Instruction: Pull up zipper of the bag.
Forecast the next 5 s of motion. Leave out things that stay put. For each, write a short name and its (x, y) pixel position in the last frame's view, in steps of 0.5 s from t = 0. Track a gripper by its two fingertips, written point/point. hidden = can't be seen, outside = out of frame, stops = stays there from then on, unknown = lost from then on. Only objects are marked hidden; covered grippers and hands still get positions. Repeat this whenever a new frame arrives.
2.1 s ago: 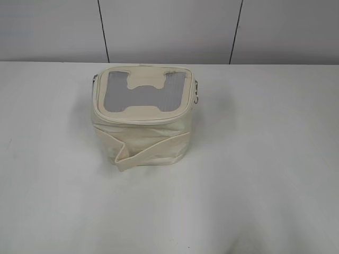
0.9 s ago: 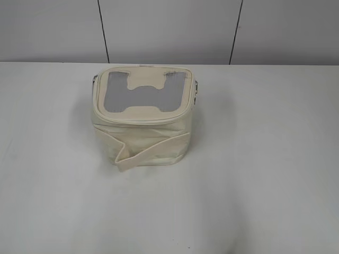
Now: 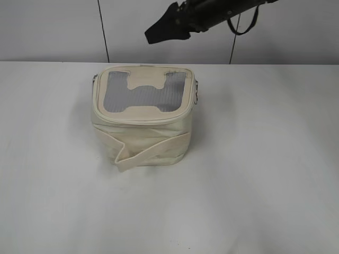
robot's left gripper: outside outside (14, 45)/(23, 46) (18, 64)/(25, 65) (77, 95)/(88, 109) (84, 83)/(94, 98) (88, 92)/(96, 106) (91, 93)/(98, 107) (89, 87)/(99, 98) (84, 83)/(95, 93) (89, 81)/(100, 90)
robot's right gripper: (148, 36)/(161, 31) (137, 74)/(142, 72) (139, 74)/(140, 73) stops

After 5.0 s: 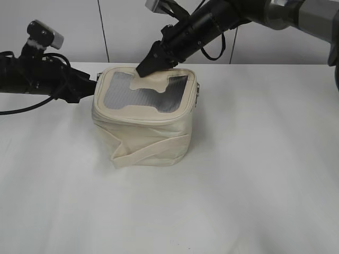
metal ring zipper pull: (98, 79) (98, 79) (95, 78) (91, 93) (86, 113) (99, 132) (127, 141) stops
robot's left gripper: (89, 81)/(100, 90) (92, 86)/(101, 94) (99, 87)/(99, 87) (76, 87)/(76, 87) (61, 113)/(62, 113) (97, 151)/(97, 151) (129, 152)/(131, 154) (82, 62)/(96, 66) (157, 42)/(163, 47) (166, 70)/(171, 75) (165, 75)/(166, 76)
robot's right gripper: (139, 74)/(140, 73) (140, 73)/(141, 73) (139, 73)/(140, 73) (138, 73)/(139, 73) (134, 74)/(136, 74) (135, 74)/(137, 74) (136, 72)/(139, 72) (209, 46)/(216, 49) (216, 97)/(225, 97) (205, 105)/(215, 103) (200, 105)/(210, 102)

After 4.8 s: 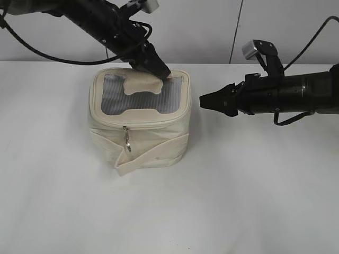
cream fabric bag: (140, 119) (139, 119) (139, 116) (140, 116) (141, 115) (142, 112) (150, 110) stops
metal ring zipper pull: (127, 140) (127, 139) (128, 137) (129, 134) (129, 131) (123, 129) hidden hidden (134, 128) stops
metal ring zipper pull: hidden hidden hidden hidden (161, 130) (139, 129) hidden hidden (140, 128) stops
robot's left gripper: (165, 75)/(166, 76) (166, 75)/(166, 76) (165, 74)/(165, 75) (166, 74)/(167, 74) (170, 72)/(172, 73) (175, 72)/(176, 73) (182, 69)/(184, 69) (178, 58)/(187, 58) (159, 38)/(170, 36) (75, 39)/(91, 39) outside
robot's right gripper: (202, 102)/(213, 99) (187, 102)/(198, 98) (182, 100)/(183, 100) (201, 116)/(201, 116) (157, 146)/(157, 146) (130, 141)/(130, 141) (106, 138)/(106, 138) (133, 159)/(148, 154) (201, 146)/(220, 142) (307, 188)/(326, 177) outside

